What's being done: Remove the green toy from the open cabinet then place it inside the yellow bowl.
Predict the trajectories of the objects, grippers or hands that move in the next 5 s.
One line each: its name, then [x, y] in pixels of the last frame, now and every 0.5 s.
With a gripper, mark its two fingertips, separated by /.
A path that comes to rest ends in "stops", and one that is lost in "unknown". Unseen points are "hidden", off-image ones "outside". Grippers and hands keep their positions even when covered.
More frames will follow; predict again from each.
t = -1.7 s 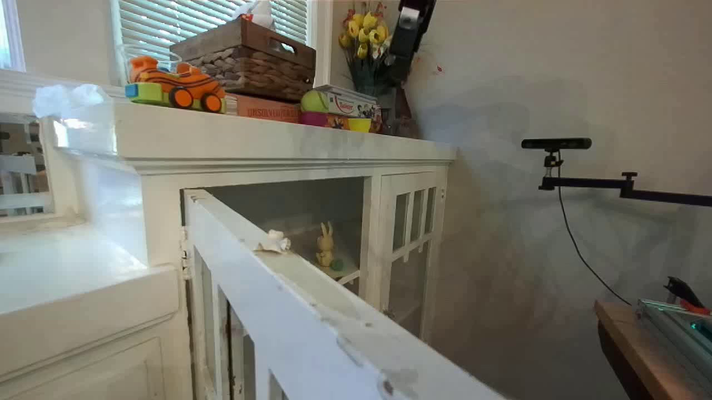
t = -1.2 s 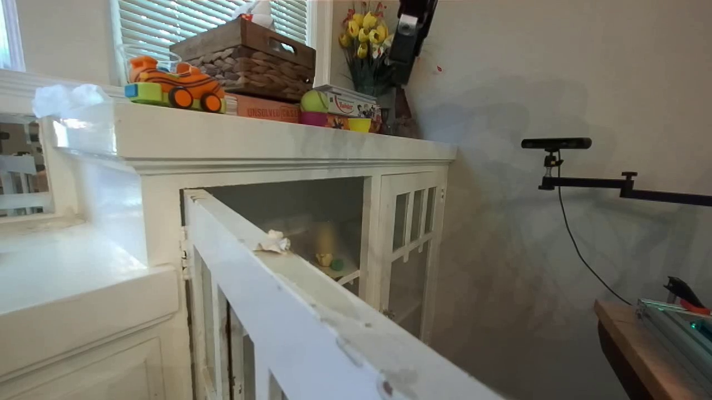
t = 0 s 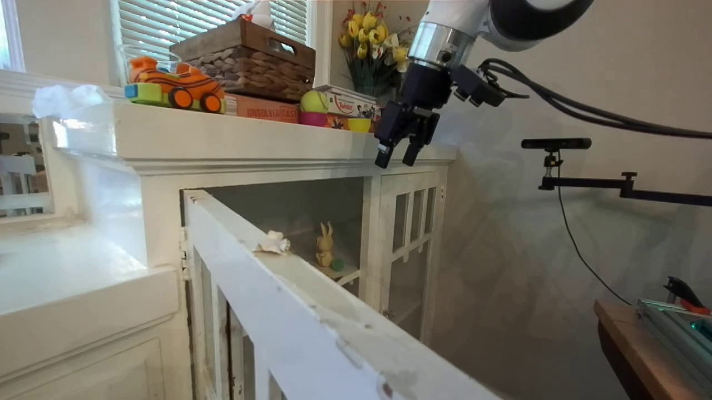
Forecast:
gripper: [406, 164]/[381, 166] [408, 186]/[387, 197] [407, 199]/[382, 210] [403, 206]/[377, 216] [402, 205]/[379, 219] [395, 218]/[372, 231] [380, 229]/[358, 244] [380, 245]/[359, 263] [379, 245]/[359, 263] [371, 248]/[351, 266] [362, 251]/[342, 270]

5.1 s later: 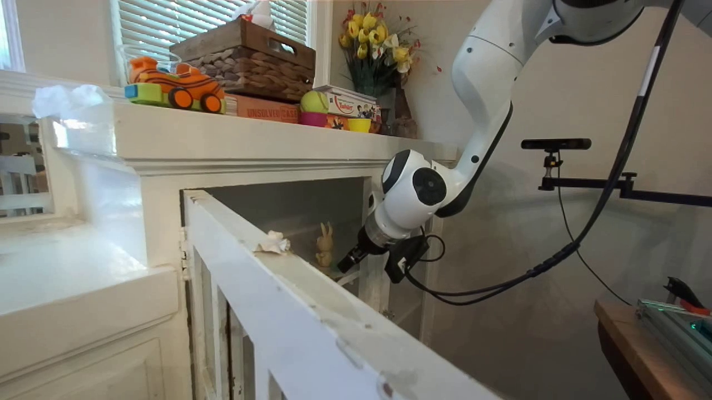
gripper: [362, 251]/[342, 270] [360, 252]/[341, 270] [355, 251]/[336, 270] [353, 253]/[334, 271] [351, 253]/[331, 272] [349, 254]/[328, 272] [343, 256]/[327, 269] [336, 258]/[330, 263] stops

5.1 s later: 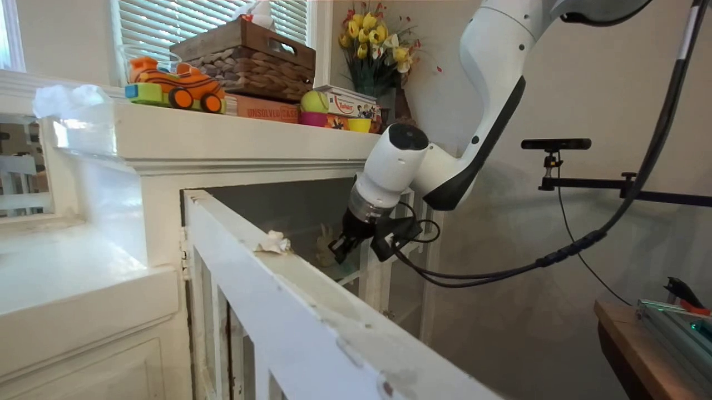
green toy: [345, 264] [382, 275] [419, 287] [412, 269] [401, 233] [395, 203] [391, 175] [390, 150] [390, 127] [388, 109] [383, 102]
gripper: [339, 261]/[338, 261] [374, 270]/[374, 271] [407, 282]/[407, 283] [406, 276]/[406, 277] [389, 226]/[388, 226] [384, 198]/[384, 198] [382, 168]/[382, 168] [381, 143]/[381, 143] [383, 117]/[382, 118] [381, 100]/[381, 100] [376, 94]/[376, 94]

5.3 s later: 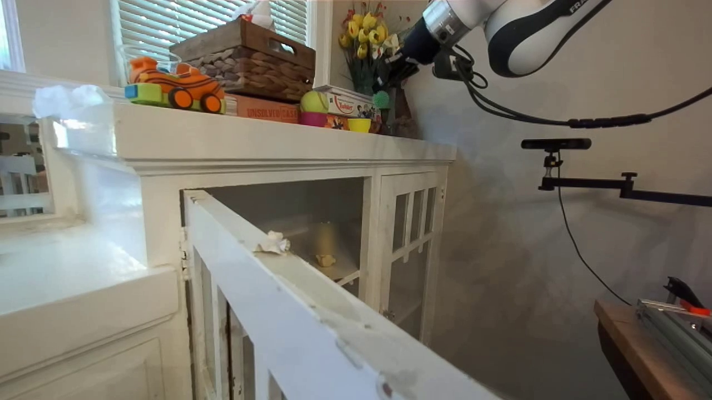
green toy: [380, 99] [367, 96] [359, 102] [351, 109] [344, 116] [345, 116] [345, 115] [346, 113] [347, 112] [348, 112] [348, 119]
gripper: [374, 91]/[374, 91] [362, 87]/[361, 87] [350, 96]/[350, 96] [343, 108]/[342, 108] [340, 111]/[340, 111] [341, 109]/[340, 109] [339, 108]/[339, 108] [340, 105]/[339, 105] [341, 105]/[341, 105] [344, 103]/[343, 103] [349, 100]/[342, 100]

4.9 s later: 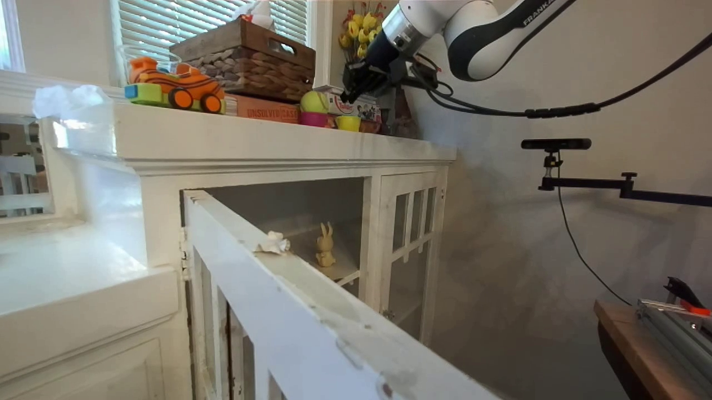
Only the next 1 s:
gripper: [348, 101]/[342, 100] [354, 96]/[335, 92] [372, 116]/[350, 113]

